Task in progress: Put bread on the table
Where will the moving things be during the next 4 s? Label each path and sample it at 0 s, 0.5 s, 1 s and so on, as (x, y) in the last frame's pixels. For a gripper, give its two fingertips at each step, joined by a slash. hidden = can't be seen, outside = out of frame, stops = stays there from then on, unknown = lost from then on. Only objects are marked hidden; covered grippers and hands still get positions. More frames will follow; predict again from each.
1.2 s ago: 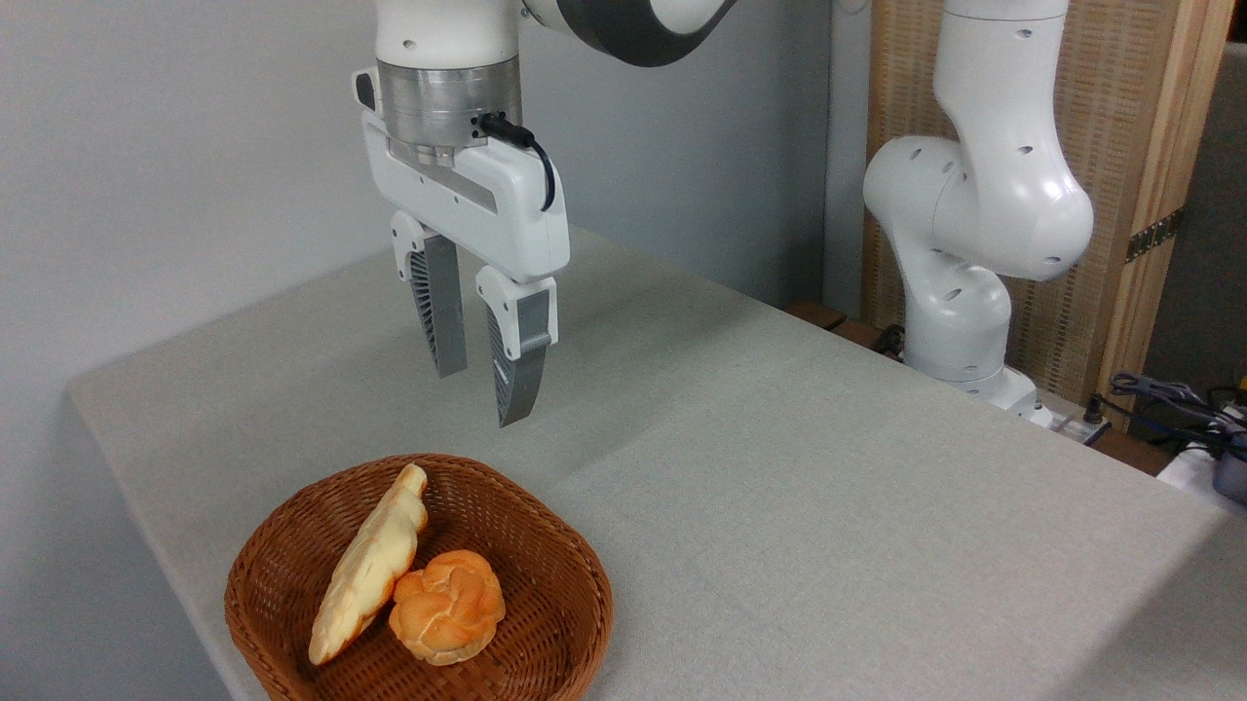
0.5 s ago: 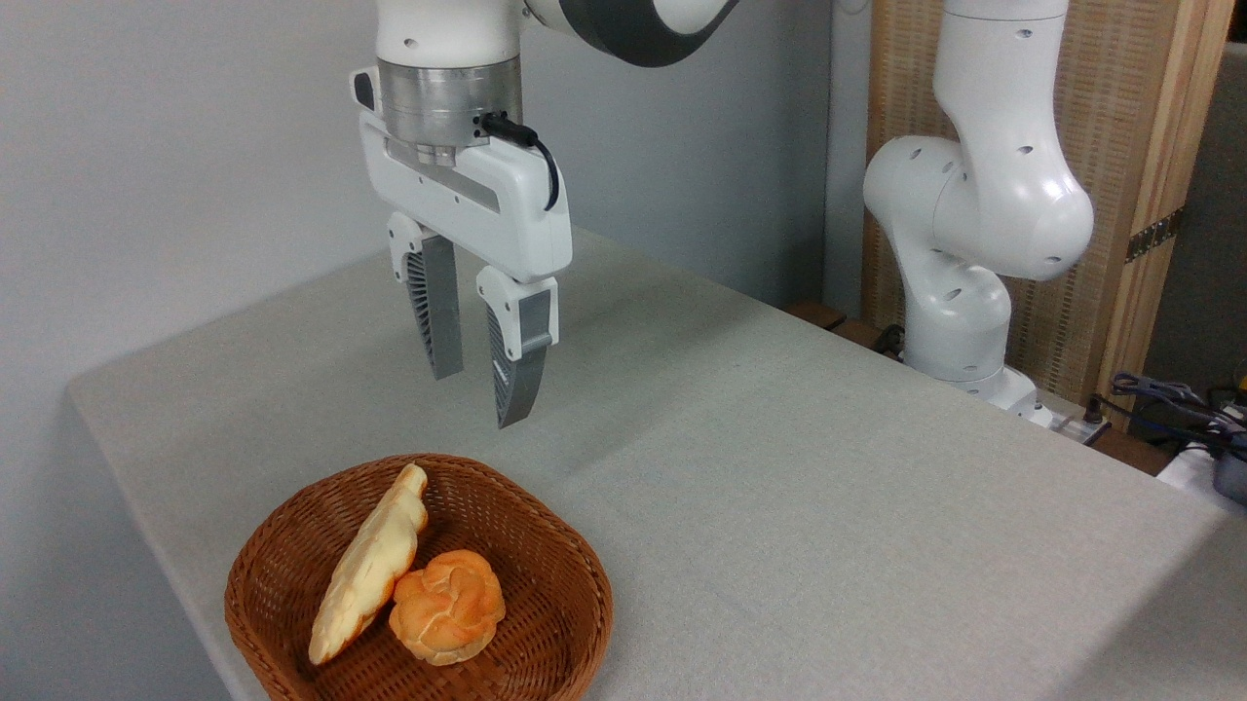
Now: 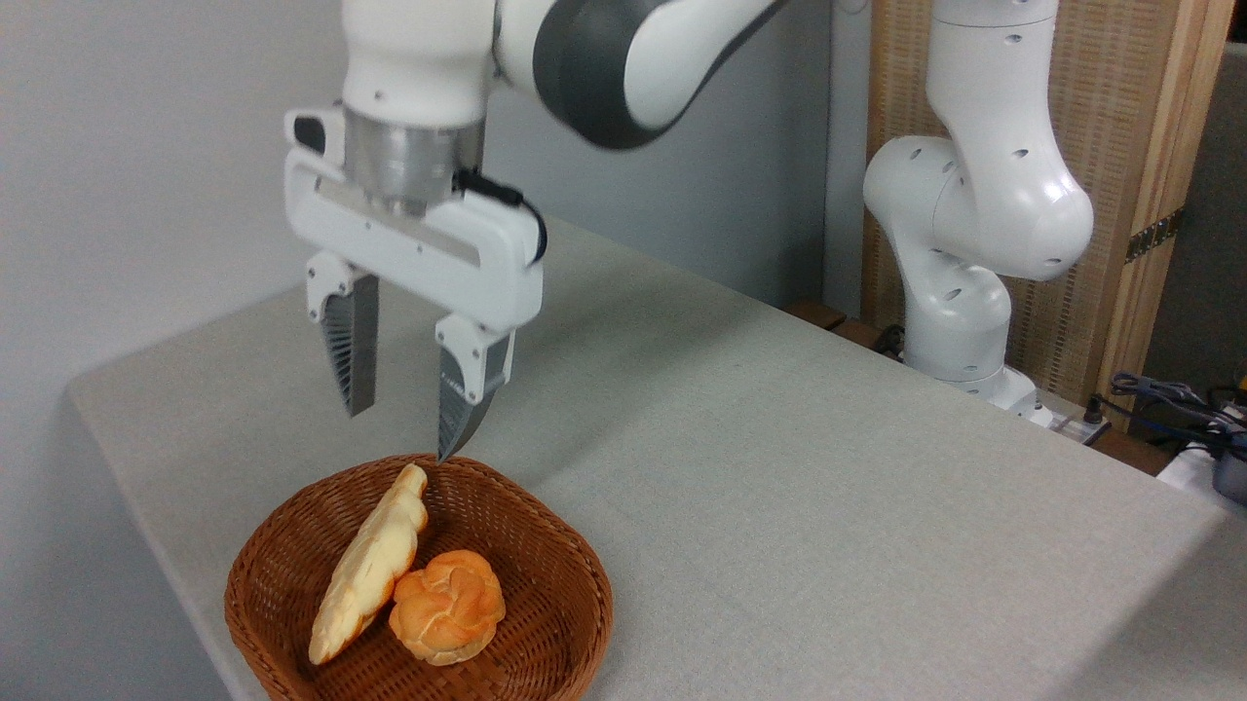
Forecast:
long golden croissant bread: (370, 563) (370, 563) (369, 564) (365, 566) (351, 565) (384, 490) (431, 462) (478, 451) (524, 440)
robot gripper: (359, 413)/(444, 460) (348, 498)/(440, 535) (353, 525)/(430, 550) (364, 533)/(416, 544) (358, 518)/(399, 530) (394, 437)/(429, 454) (439, 403)/(473, 421) (484, 382)/(516, 401) (529, 362)/(558, 382)

